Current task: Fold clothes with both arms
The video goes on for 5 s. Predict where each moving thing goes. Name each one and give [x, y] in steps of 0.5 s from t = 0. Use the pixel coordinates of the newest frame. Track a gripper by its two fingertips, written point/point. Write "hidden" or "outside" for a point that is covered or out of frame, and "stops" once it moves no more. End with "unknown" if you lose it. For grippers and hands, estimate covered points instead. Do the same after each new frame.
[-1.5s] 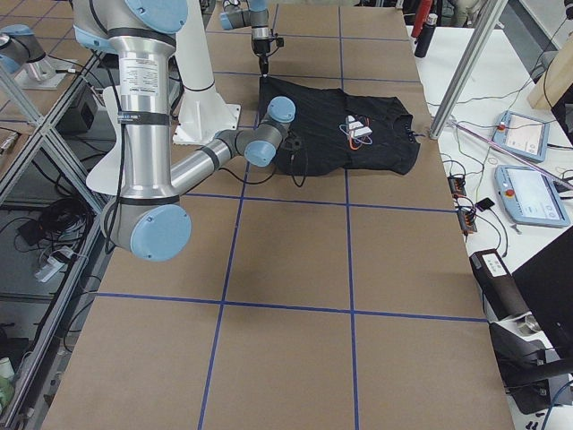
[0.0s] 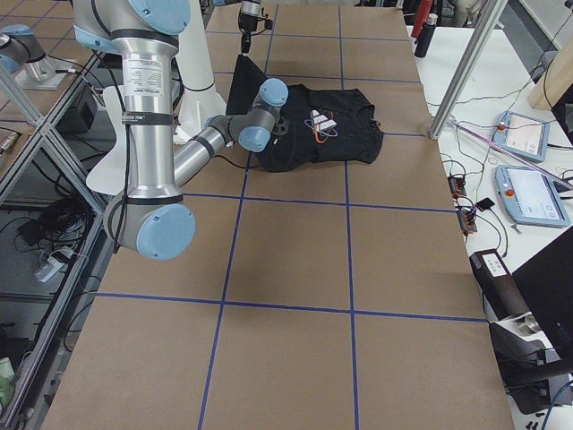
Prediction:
black printed T-shirt: [306, 121] [317, 121] [327, 122] [331, 121] [335, 120] [338, 121] stops
robot's left gripper: [243, 63]/[243, 63] [272, 57]/[273, 57] [309, 58]/[309, 58] [333, 57]/[333, 57] [342, 64]/[342, 64] [345, 67]/[345, 67] [349, 74]/[349, 74] [353, 73]/[353, 73] [356, 73]/[357, 73] [358, 76]/[358, 76] [360, 76]/[360, 76]
robot's right gripper: [249, 132]/[249, 133] [285, 128]/[285, 128] [321, 128]/[321, 128] [344, 137]/[344, 137] [359, 142]/[359, 142] [368, 136]/[368, 136] [372, 138]/[372, 139] [377, 140]/[377, 141] [383, 143]/[383, 143] [384, 151]/[384, 152] [385, 146]/[384, 146]

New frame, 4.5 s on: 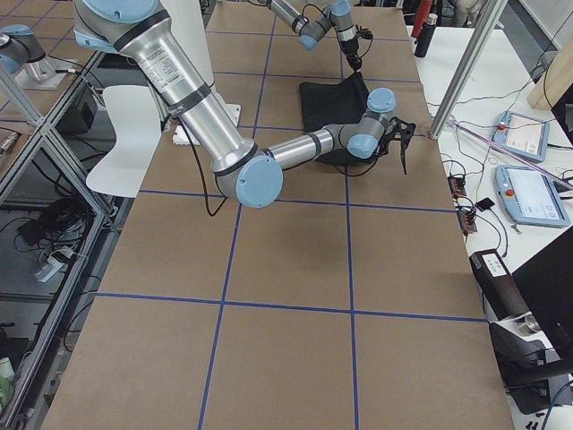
black printed T-shirt: [341, 123] [341, 122] [342, 123] [342, 125] [343, 125] [343, 125] [343, 125] [343, 125] [343, 125] [341, 126] [323, 126]
robot's left gripper: [358, 76]/[358, 76] [360, 76]/[360, 76] [360, 74]/[360, 74] [359, 70]/[364, 72] [360, 63]/[367, 66] stops
robot's right gripper: [384, 151]/[384, 152] [385, 146]/[384, 146] [383, 139]/[383, 140] [382, 135]/[378, 145] [359, 130]/[351, 150] [327, 142]/[320, 160] [318, 147]/[311, 164] [318, 145]/[311, 162] [317, 150]/[313, 160] [314, 149]/[313, 150] [287, 131]/[286, 131]

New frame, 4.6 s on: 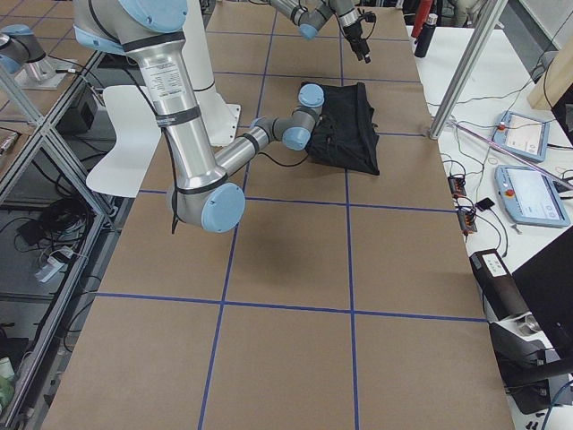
black printed T-shirt: [339, 126] [317, 126] [294, 126] [280, 126] [280, 126] [280, 126] [281, 126] [281, 126] [281, 126] [281, 126] [286, 127]
robot's left gripper: [361, 60]/[368, 62] [361, 60]/[368, 62] [360, 60]/[367, 63] [360, 60]/[366, 63] [344, 65]/[348, 67] [321, 70]/[324, 73] [308, 80]/[310, 83] [303, 83]/[305, 87] [300, 85]/[302, 89] stops
robot's right gripper: [309, 145]/[309, 145] [273, 123]/[273, 124] [234, 106]/[234, 107] [250, 101]/[243, 113] [283, 104]/[272, 122] [296, 109]/[285, 127] [300, 108]/[289, 127] stops

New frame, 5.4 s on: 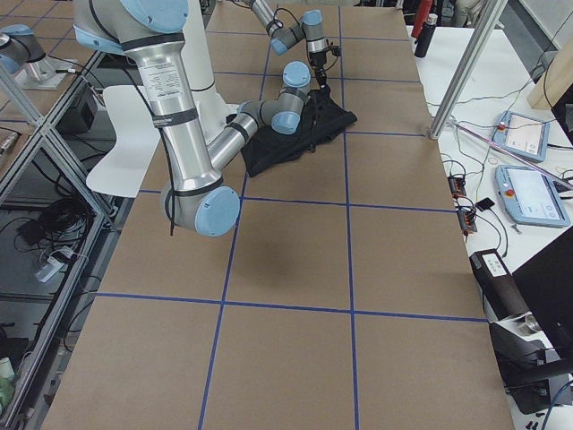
black printed T-shirt: [289, 128] [304, 126] [319, 124] [330, 123] stops
robot's left gripper: [321, 92]/[321, 93] [348, 95]/[349, 95] [372, 97]/[372, 97] [379, 97]/[379, 97] [378, 93]/[382, 94] [373, 86]/[379, 87] [370, 84]/[376, 85] [353, 74]/[357, 75] [341, 66]/[344, 66] stops
robot's right gripper: [305, 108]/[294, 127] [310, 109]/[299, 128] [313, 109]/[302, 129] [318, 107]/[307, 127] [322, 99]/[314, 120] [326, 84]/[321, 107] [320, 86]/[315, 109] [305, 98]/[299, 118] [294, 112]/[294, 129] [286, 132]/[291, 144] [284, 135]/[290, 147]

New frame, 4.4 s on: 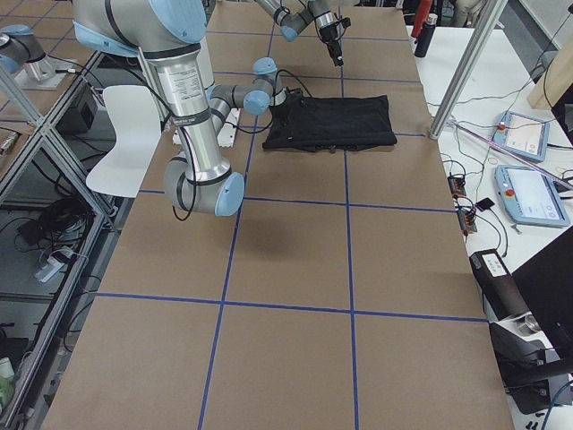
robot's right gripper: [288, 127]/[292, 141] [284, 136]/[290, 147] [284, 134]/[290, 146] [284, 135]/[290, 146] [285, 136]/[290, 147] [289, 139]/[295, 150] [297, 143]/[302, 155] [303, 149]/[308, 161] [302, 134]/[307, 147] [295, 129]/[301, 142] [294, 135]/[300, 148]

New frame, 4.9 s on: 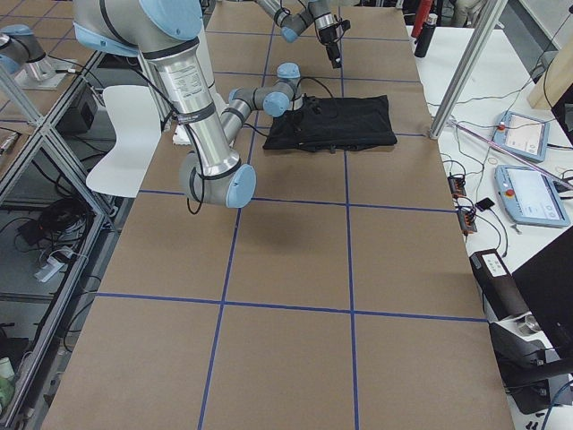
robot's right gripper: [295, 135]/[300, 147] [294, 138]/[299, 151] [295, 144]/[301, 156] [304, 154]/[309, 167] [307, 143]/[312, 157] [287, 129]/[292, 144] [276, 130]/[280, 142] [274, 137]/[277, 148] [275, 142]/[276, 147] [276, 142]/[276, 145] [277, 139]/[277, 140]

